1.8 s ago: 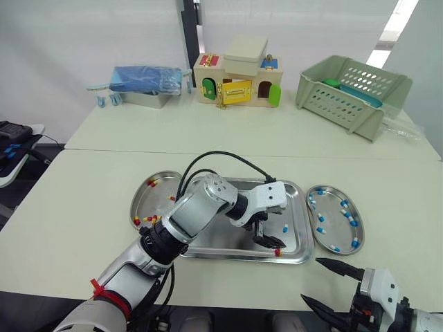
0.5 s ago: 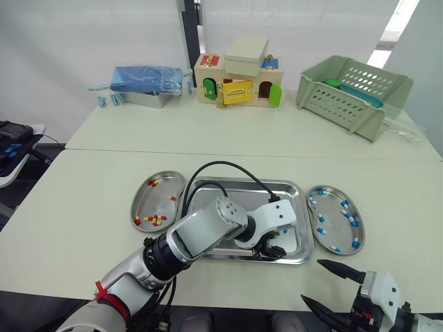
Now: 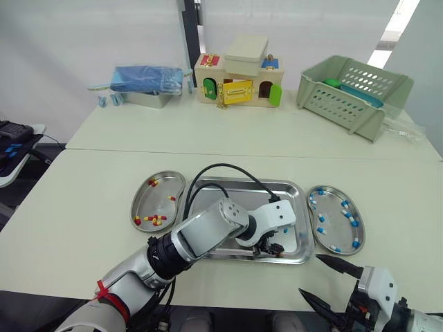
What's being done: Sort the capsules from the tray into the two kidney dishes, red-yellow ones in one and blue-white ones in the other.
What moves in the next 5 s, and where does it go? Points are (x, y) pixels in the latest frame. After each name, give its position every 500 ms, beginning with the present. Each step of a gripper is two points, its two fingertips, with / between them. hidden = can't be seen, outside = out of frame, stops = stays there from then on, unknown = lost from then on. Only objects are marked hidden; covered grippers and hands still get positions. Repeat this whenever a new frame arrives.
red-yellow capsule: (279, 253) (277, 252) (276, 243) (274, 242) (276, 243) hidden (272, 243) (273, 241) (260, 223) (234, 195) hidden
left gripper: (284, 250)/(278, 238) (283, 248)/(278, 237) (283, 251)/(276, 237) (281, 253)/(275, 237) (281, 251)/(276, 238) (278, 246)/(278, 238) (276, 250)/(270, 234) (276, 244)/(273, 236) (263, 226)/(262, 221) (236, 197)/(234, 193) (185, 186)/(184, 183)
right gripper: (298, 288)/(315, 255) (298, 286)/(316, 255) (298, 285)/(315, 253) (297, 286)/(314, 255) (297, 285)/(314, 254) (296, 284)/(314, 253) (296, 285)/(314, 254) (294, 286)/(312, 254) (294, 285)/(311, 251) (294, 284)/(308, 247) (291, 282)/(302, 243)

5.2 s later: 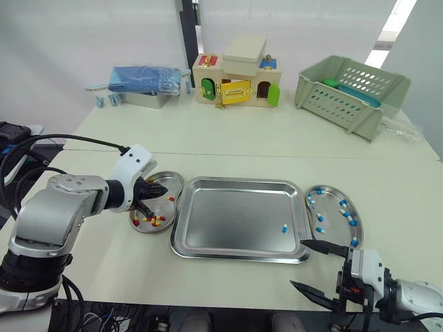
left gripper: (168, 190)/(166, 187) (169, 198)/(158, 188) (163, 205)/(145, 189) (132, 211)/(111, 193) (100, 216)/(78, 197) (77, 223)/(53, 202) (100, 233)/(79, 209) (166, 300)/(147, 256) (192, 321)/(172, 273) (199, 323)/(177, 274) (202, 323)/(180, 274)
right gripper: (290, 281)/(300, 241) (290, 280)/(300, 242) (296, 276)/(306, 240) (323, 261)/(334, 229) (350, 246)/(363, 219) (374, 233)/(387, 210) (380, 227)/(393, 204) (352, 221)/(355, 193) (303, 229)/(306, 199) (289, 234)/(291, 208) (283, 238)/(285, 217)

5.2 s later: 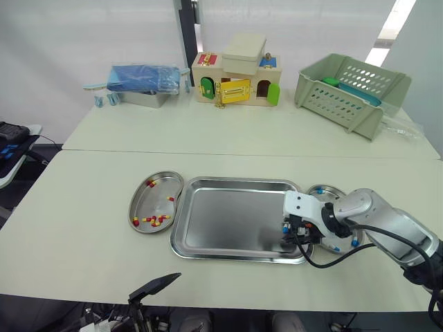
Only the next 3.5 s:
blue-white capsule: (285, 228) (285, 229) (282, 226) (326, 219) (334, 227) (329, 238) stops
left gripper: (204, 323)/(181, 274) (201, 320)/(180, 271) (201, 317)/(181, 269) (212, 329)/(199, 270) (212, 330)/(201, 268) (194, 309)/(180, 256) (123, 254)/(99, 223) (81, 221)/(51, 203)
right gripper: (281, 239)/(283, 221) (282, 233)/(284, 224) (280, 229)/(282, 223) (323, 223)/(325, 215) (332, 230)/(336, 217) (334, 234)/(343, 207) (355, 225)/(367, 202) (368, 219)/(382, 199)

